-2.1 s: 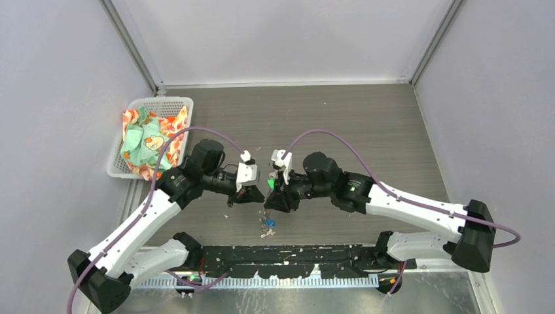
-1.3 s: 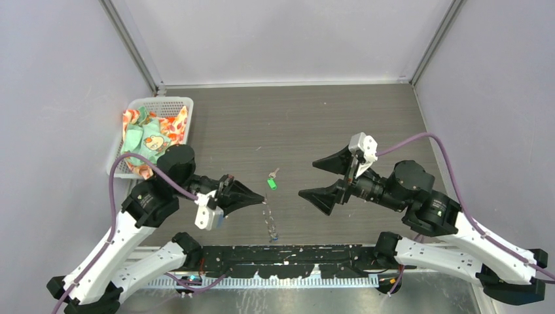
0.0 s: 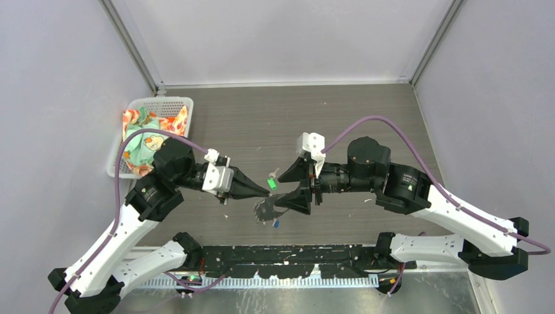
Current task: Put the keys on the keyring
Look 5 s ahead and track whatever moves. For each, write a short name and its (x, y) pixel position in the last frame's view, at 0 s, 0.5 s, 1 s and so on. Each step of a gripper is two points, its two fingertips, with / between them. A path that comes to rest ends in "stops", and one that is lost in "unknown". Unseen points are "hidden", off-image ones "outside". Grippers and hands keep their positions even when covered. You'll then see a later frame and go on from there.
robot's right gripper: (275, 201)/(277, 180) (273, 194)/(276, 178) (272, 189)/(272, 189) (276, 192)/(276, 192) (273, 189)/(273, 189) (270, 190)/(270, 190) (273, 192)/(277, 172) (275, 197)/(277, 183) (272, 195)/(272, 184) (272, 192)/(272, 192) (276, 189)/(276, 189)

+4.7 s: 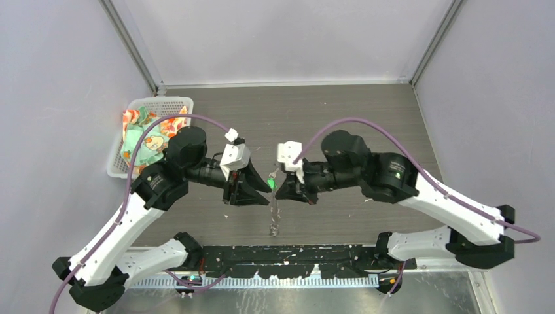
large metal keyring with small loops: (274, 214) (277, 207) (288, 207) (280, 207) (270, 208) (265, 211) (263, 214) (264, 217) (269, 215) stops
key with blue tag: (274, 232) (286, 226) (317, 216) hidden (275, 225) (270, 226) (270, 227) (267, 231) (274, 228) (282, 231) (278, 231)
robot's left gripper: (271, 192)/(269, 202) (275, 190)/(273, 199) (273, 189)/(273, 194) (271, 191)/(271, 192) (263, 198)/(263, 199) (263, 200)/(263, 201) (263, 200)/(262, 200) (263, 200)/(262, 202) (262, 200)/(261, 209) (268, 194)/(268, 202) (268, 198)/(268, 202)
robot's right gripper: (276, 195)/(276, 195) (271, 189)/(271, 189) (266, 182)/(266, 182) (266, 187)/(266, 185) (276, 203)/(277, 180) (266, 200)/(266, 185) (264, 201)/(264, 191) (261, 197)/(261, 197) (270, 198)/(270, 198) stops

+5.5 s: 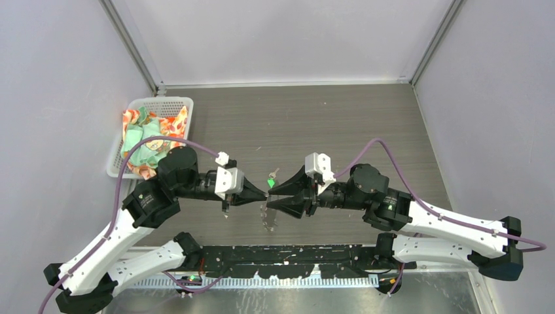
key with blue tag: (272, 228) (276, 226) (278, 224) (274, 222) (271, 221) (270, 229) (266, 239) (269, 235) (272, 232) (271, 235) (270, 239)
robot's left gripper: (268, 196)/(268, 197) (265, 194)/(265, 194) (267, 194)/(267, 194) (266, 196)/(266, 197) (267, 197)/(266, 197) (264, 193)/(263, 204) (266, 194)/(266, 203) (267, 200)/(267, 204) (266, 202)/(266, 207) stops
robot's right gripper: (267, 203)/(268, 191) (283, 198)/(286, 179) (271, 196)/(273, 182) (271, 198)/(271, 187) (267, 195)/(267, 195) (272, 199)/(272, 199) (268, 198)/(268, 198) (268, 200)/(268, 200) (266, 201)/(266, 201) stops

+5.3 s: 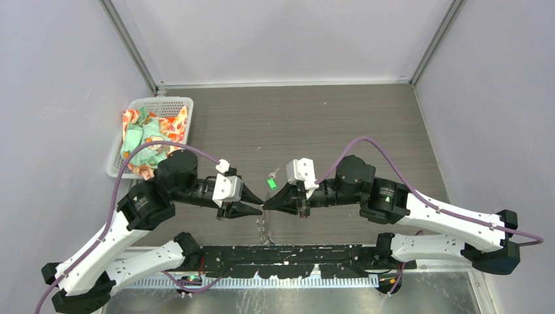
large metal keyring with small loops: (264, 222) (265, 221) (267, 221) (266, 216) (262, 202) (263, 198) (242, 204) (242, 208) (241, 211) stops
key with blue tag: (270, 241) (270, 237) (275, 239) (272, 232) (264, 218) (274, 220) (249, 218) (250, 221) (251, 224) stops
robot's left gripper: (265, 204)/(264, 212) (264, 207)/(262, 214) (265, 207)/(265, 208) (264, 200)/(264, 201) (261, 193)/(261, 194) (258, 186)/(258, 187) (238, 191)/(238, 192) (237, 197)/(237, 197) (237, 201)/(237, 202) stops
robot's right gripper: (263, 203)/(263, 203) (264, 203)/(264, 203) (264, 204)/(264, 204) (266, 207)/(267, 195) (285, 192)/(290, 171) (280, 175)/(291, 158) (285, 176)/(296, 168) (278, 185)/(281, 174) (273, 184)/(274, 175) (272, 181)/(273, 175) (268, 177)/(269, 172)

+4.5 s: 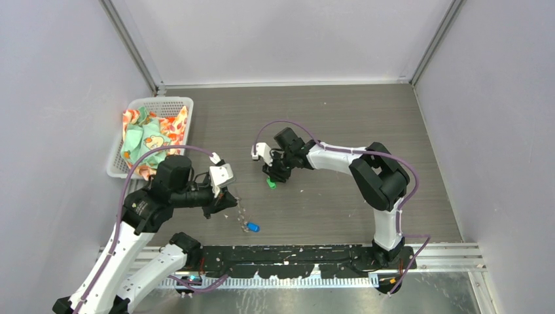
key with green tag: (273, 180) (273, 180) (272, 180) (276, 180) (286, 194) (290, 200) (290, 200) (290, 200) (290, 200) (290, 200) (283, 200)
robot's right gripper: (272, 181)/(273, 174) (268, 177)/(269, 172) (269, 177)/(269, 177) (273, 173)/(273, 173) (292, 196)/(292, 196) (288, 195)/(302, 184) (288, 189)/(308, 181) (295, 199)/(305, 196) (292, 195)/(299, 192) (292, 195)/(296, 193) (294, 196)/(294, 196)

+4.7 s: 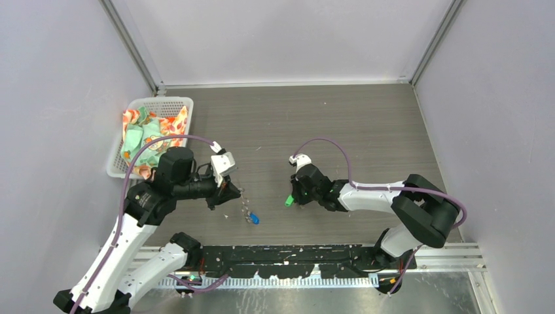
key with green tag: (290, 200) (277, 201) (262, 209) (251, 214) (261, 211) (285, 209) (287, 210) stops
robot's right gripper: (294, 195)/(294, 195) (290, 192)/(290, 192) (263, 211)/(263, 211) (250, 205)/(250, 205) (251, 200)/(251, 200) (295, 204)/(295, 204) (284, 209)/(299, 199) (294, 215)/(303, 209) (295, 206)/(301, 203) (290, 209)/(299, 203) (289, 212)/(298, 205)

